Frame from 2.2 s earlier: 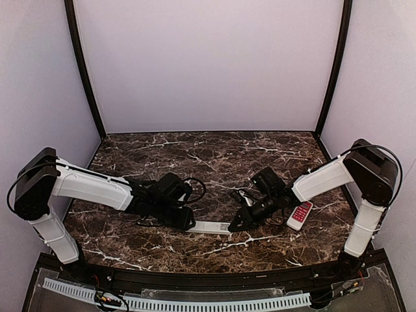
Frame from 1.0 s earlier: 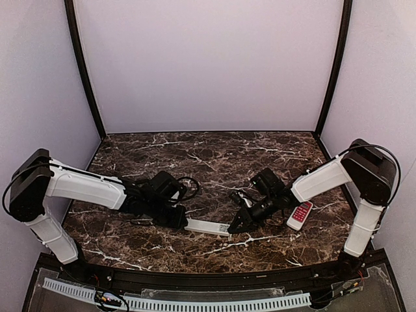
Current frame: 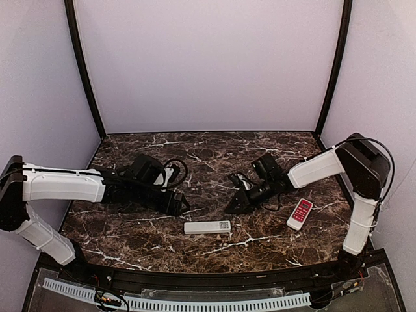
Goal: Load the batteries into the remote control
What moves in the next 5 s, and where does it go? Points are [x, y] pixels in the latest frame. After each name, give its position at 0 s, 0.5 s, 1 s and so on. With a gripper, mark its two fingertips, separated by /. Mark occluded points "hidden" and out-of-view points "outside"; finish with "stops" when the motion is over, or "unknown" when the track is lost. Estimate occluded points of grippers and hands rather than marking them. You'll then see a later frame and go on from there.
left gripper: [185, 213]/[190, 207] [191, 228]/[197, 224] [196, 230]/[204, 226] [199, 232]/[207, 228] [203, 231]/[211, 227] [208, 226]/[215, 222] [211, 233]/[218, 225] [212, 230]/[222, 223] [210, 227]/[221, 222] [205, 235]/[215, 230] [202, 237]/[211, 232]
right gripper: [227, 213]/[224, 210] [234, 194]/[231, 190] [244, 189]/[241, 186] [247, 188]/[244, 185] [249, 188]/[246, 185] [250, 188]/[247, 185] stops

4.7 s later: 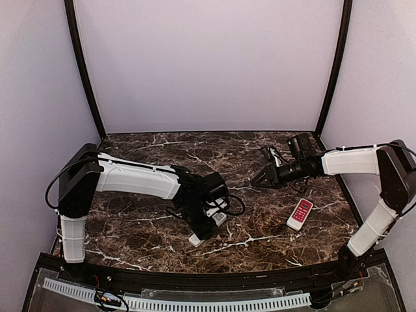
white remote control: [208, 229] [208, 229] [208, 229] [208, 229] [208, 229] [208, 229] [209, 229] [210, 230] [209, 229] [210, 223] [222, 168]
left gripper: [203, 239]/[212, 234] [202, 236]/[210, 230] [197, 234]/[204, 229] [189, 237]/[195, 233] [190, 238]/[195, 235] [191, 239]/[197, 235] [195, 239]/[200, 235] [198, 243]/[203, 236] [202, 240]/[203, 229] [206, 233]/[206, 222] [219, 181]/[213, 173]
right gripper: [253, 186]/[250, 183] [252, 187]/[249, 184] [246, 192]/[243, 189] [233, 201]/[231, 198] [232, 202]/[229, 199] [231, 202]/[228, 199] [230, 202]/[228, 199] [232, 200]/[230, 196] [242, 191]/[239, 187] [255, 171]/[254, 167] [261, 144]/[263, 135]

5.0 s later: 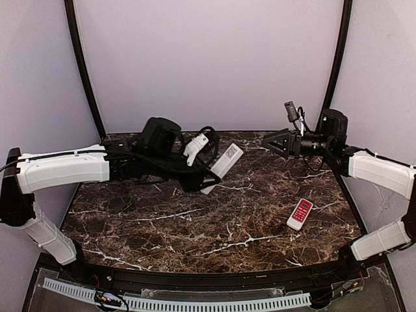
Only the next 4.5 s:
white remote control: [222, 169] [226, 148] [229, 145] [228, 151] [225, 166] [231, 187] [232, 191] [232, 192] [231, 194] [229, 195]
left gripper: [218, 181]/[213, 174] [225, 164]/[217, 153] [228, 160]/[220, 149] [221, 159]/[211, 147] [193, 147]/[177, 135] [185, 151]/[176, 144] [185, 157]/[177, 151] [184, 162]/[178, 157] stops
right gripper: [261, 144]/[264, 136] [244, 142]/[242, 125] [233, 146]/[236, 130] [226, 146]/[226, 134] [218, 161]/[224, 151] [222, 184]/[230, 176] [221, 189]/[230, 182] [221, 190]/[229, 184] [219, 193]/[228, 186] [216, 194]/[227, 188]

